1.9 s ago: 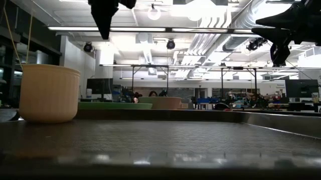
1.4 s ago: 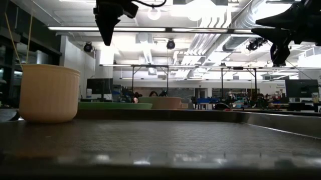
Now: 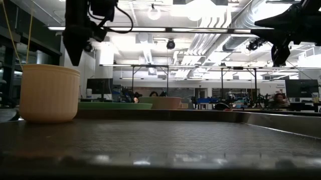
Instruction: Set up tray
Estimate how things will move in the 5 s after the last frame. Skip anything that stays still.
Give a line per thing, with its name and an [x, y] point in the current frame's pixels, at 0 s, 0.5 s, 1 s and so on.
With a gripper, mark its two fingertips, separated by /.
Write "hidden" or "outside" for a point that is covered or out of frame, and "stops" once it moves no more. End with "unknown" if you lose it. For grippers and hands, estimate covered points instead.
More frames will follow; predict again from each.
robot's left gripper: [76, 67]/[77, 68] [79, 75]/[82, 75] [83, 86]/[86, 86] [88, 96]/[92, 96] [86, 99]/[91, 99] [89, 104]/[94, 104] [86, 99]/[91, 100] [83, 104]/[88, 104] [82, 107]/[86, 108] [82, 107]/[86, 108] [86, 107]/[90, 108]

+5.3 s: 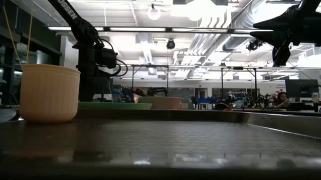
green plate: [109, 107] [109, 107] [107, 100] [108, 104] [108, 106] [107, 105] [104, 104] [102, 99] [98, 91] [95, 78] [96, 64]
robot's left gripper: [86, 107]/[90, 108] [86, 108]/[89, 108] [85, 112]/[88, 113] [88, 110]/[90, 110] [90, 109]/[90, 109] [87, 103]/[88, 103] [86, 103]/[86, 103] [87, 93]/[87, 93] [84, 84]/[84, 84] [81, 69]/[81, 69] [85, 58]/[85, 58]

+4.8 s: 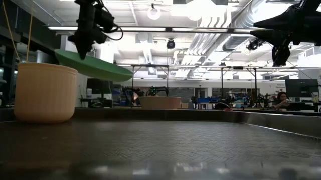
green plate: [94, 66] [100, 61] [104, 53] [108, 37] [116, 17] [119, 8] [121, 1] [124, 1] [128, 1] [130, 1] [132, 1]
robot's left gripper: [82, 60]/[82, 60] [86, 58]/[86, 57] [93, 54]/[93, 54] [100, 48]/[100, 48] [108, 37]/[108, 37] [110, 34]/[110, 33] [115, 28]/[115, 28] [117, 22]/[117, 22] [120, 23]/[120, 23] [122, 22]/[122, 22] [124, 21]/[124, 21]
robot's right gripper: [253, 25]/[251, 31] [253, 25]/[251, 31] [253, 26]/[251, 31] [254, 35]/[252, 40] stops

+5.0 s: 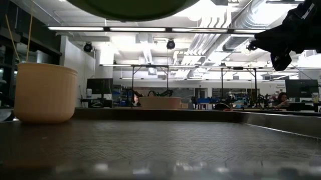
green plate: [132, 1] [134, 1] [128, 1] [129, 2] [134, 2] [137, 10] [134, 21] [115, 60] [103, 114] [104, 111] [105, 109]
robot's left gripper: [124, 21]/[124, 21] [126, 27]/[126, 27] [127, 34]/[127, 34] [129, 40]/[129, 40] [133, 41]/[133, 41] [138, 56]/[138, 56] [143, 70]/[143, 70] [140, 79]/[140, 79] [135, 94]/[135, 94] [140, 95]/[139, 95] [130, 103]/[130, 103]

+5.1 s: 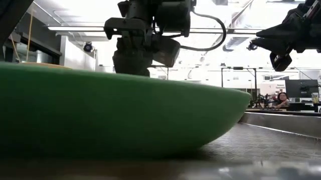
robot's left gripper: [130, 104]/[130, 104] [132, 104]/[132, 104] [131, 105]/[130, 104] [132, 106]/[130, 104] [131, 106]/[129, 103] [136, 99]/[133, 95] [143, 74]/[141, 70] [147, 52]/[144, 48] [146, 51]/[144, 47] [148, 61]/[147, 59] [145, 67]/[145, 66]

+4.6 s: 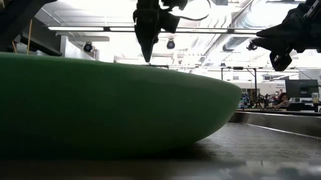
robot's left gripper: [148, 63]/[147, 61] [145, 68]/[145, 67] [144, 72]/[145, 72] [142, 74]/[144, 73] [138, 75]/[142, 74] [137, 75]/[143, 73] [139, 87]/[146, 85] [138, 89]/[147, 88] [137, 90]/[146, 88] [137, 94]/[146, 93] [140, 101]/[149, 99]

